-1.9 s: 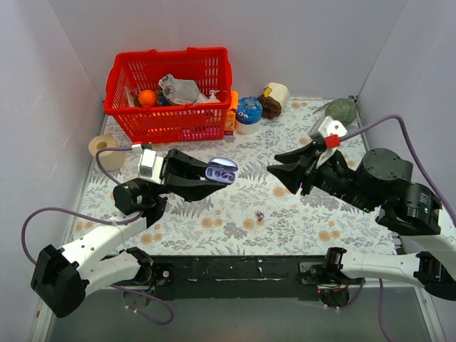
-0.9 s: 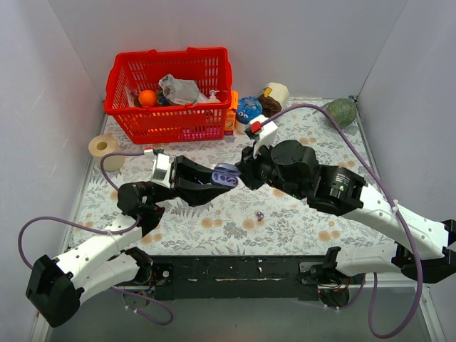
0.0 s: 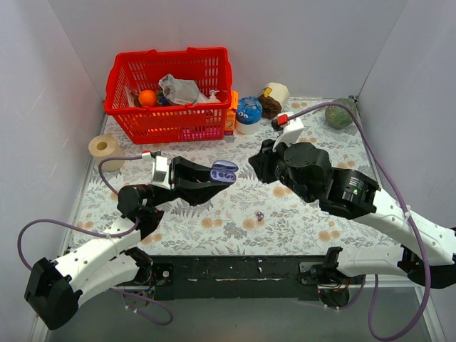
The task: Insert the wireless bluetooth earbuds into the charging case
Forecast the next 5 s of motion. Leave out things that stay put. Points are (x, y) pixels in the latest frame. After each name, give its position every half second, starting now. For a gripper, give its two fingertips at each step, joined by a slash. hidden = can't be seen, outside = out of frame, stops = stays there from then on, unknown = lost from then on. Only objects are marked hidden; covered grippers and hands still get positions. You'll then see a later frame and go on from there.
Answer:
purple earbud charging case: (224, 172) (225, 171) (226, 170) (226, 169) (225, 168) (225, 167) (225, 168) (224, 169) (224, 170) (220, 180) (206, 203)
robot's left gripper: (227, 172)/(228, 182) (227, 170)/(229, 180) (229, 171)/(231, 181) (230, 171)/(231, 180) (230, 170)/(231, 179) (230, 169)/(231, 179) (230, 169)/(232, 178) (231, 170)/(233, 180) (232, 172)/(234, 181) (227, 182)/(229, 190) (212, 212)/(213, 219)
robot's right gripper: (250, 158)/(253, 157) (235, 166)/(238, 165) (233, 165)/(236, 164) (233, 165)/(237, 163) (233, 163)/(237, 161) (233, 162)/(236, 160) (233, 162)/(237, 160) (232, 160)/(236, 158) (232, 158)/(237, 156) (261, 179)/(270, 176) (263, 217)/(270, 213)

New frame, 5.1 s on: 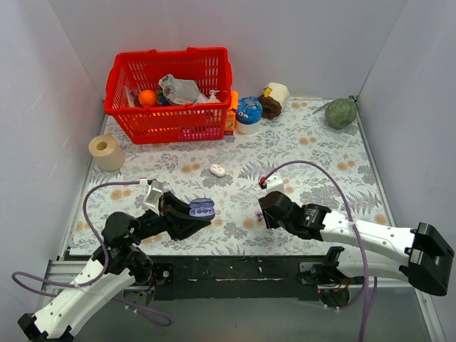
purple earbud charging case: (202, 209) (204, 208) (204, 207) (204, 208) (204, 208) (204, 209) (207, 208) (215, 208) hidden hidden hidden
small purple earbud: (260, 215) (260, 215) (259, 213) (260, 212) (259, 212) (257, 212) (253, 208) (241, 198) hidden hidden hidden
robot's left gripper: (210, 213)/(211, 219) (211, 212)/(212, 218) (211, 212)/(212, 218) (211, 212)/(212, 218) (211, 212)/(212, 218) (211, 213)/(213, 219) (210, 213)/(212, 219) (214, 213)/(216, 218) (230, 218)/(231, 223) (234, 221)/(233, 227) (233, 223)/(232, 229)
robot's right gripper: (265, 216)/(272, 213) (261, 215)/(269, 212) (261, 216)/(269, 213) (262, 209)/(271, 206) (261, 211)/(270, 208) (258, 209)/(267, 206) (261, 208)/(263, 207) (249, 194)/(249, 194) (244, 217)/(244, 217) (243, 212)/(243, 212) (231, 212)/(231, 212)

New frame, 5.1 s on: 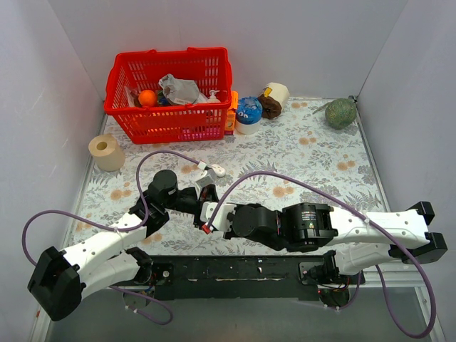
purple earbud charging case: hidden hidden hidden hidden (232, 206) (225, 190) (221, 185) stops
small purple earbud: hidden hidden hidden hidden (230, 196) (222, 181) (218, 175) hidden hidden hidden hidden
robot's left gripper: (233, 223)/(232, 229) (233, 223)/(232, 229) (234, 225)/(233, 230) (235, 224)/(233, 229) (235, 214)/(236, 219) (230, 190)/(233, 195) (229, 189)/(232, 194) (229, 190)/(232, 194) stops
robot's right gripper: (230, 211)/(230, 211) (231, 208)/(232, 207) (232, 207)/(234, 203) (233, 207)/(235, 200) (242, 185)/(249, 180) (226, 188)/(235, 184) (218, 179)/(229, 175) (217, 174)/(225, 171) (217, 175)/(222, 173) (219, 176)/(221, 175) (222, 178)/(222, 178)

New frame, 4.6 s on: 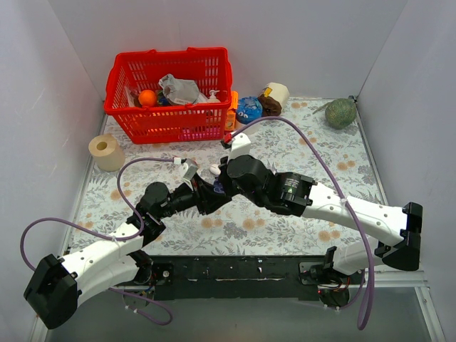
purple earbud charging case: (222, 187) (223, 187) (225, 191) (229, 200) (232, 206) stops
small purple earbud: hidden (223, 177) (222, 181) (222, 190) (225, 195) (228, 199) (228, 201) (227, 202) stops
robot's left gripper: (228, 192)/(232, 197) (229, 193)/(232, 198) (230, 194)/(233, 200) (234, 205)/(234, 211) (236, 212)/(235, 218) stops
robot's right gripper: (220, 176)/(220, 176) (224, 177)/(224, 177) (225, 179)/(225, 179) (226, 188)/(226, 188) (231, 192)/(231, 192) (232, 203)/(232, 203) (233, 205)/(233, 205) (231, 203)/(231, 203) (229, 203)/(229, 203) (229, 205)/(230, 202) (230, 200)/(231, 199)

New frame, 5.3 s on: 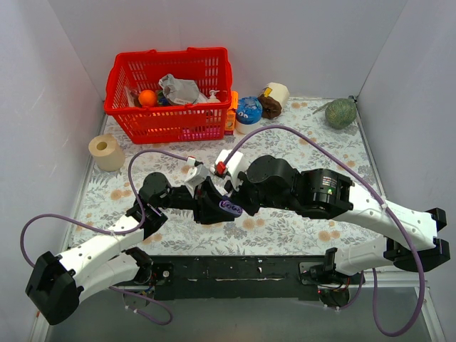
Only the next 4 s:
purple earbud charging case: (231, 206) (230, 207) (230, 207) (230, 206) (229, 202) (229, 202) (239, 194) (246, 190) (245, 190)
robot's left gripper: (236, 210)/(235, 218) (236, 210)/(235, 218) (236, 211)/(234, 218) (236, 209)/(235, 217) (234, 206)/(233, 214) (234, 204)/(234, 213) (240, 197)/(244, 199) (249, 192)/(254, 192) (236, 192)/(254, 192)
robot's right gripper: (229, 198)/(229, 198) (226, 200)/(226, 200) (223, 202)/(223, 202) (224, 199)/(229, 192) (240, 185)/(240, 185) (230, 194)/(230, 194) (267, 194)/(267, 194) (266, 199)/(266, 199) (268, 200)/(269, 200)

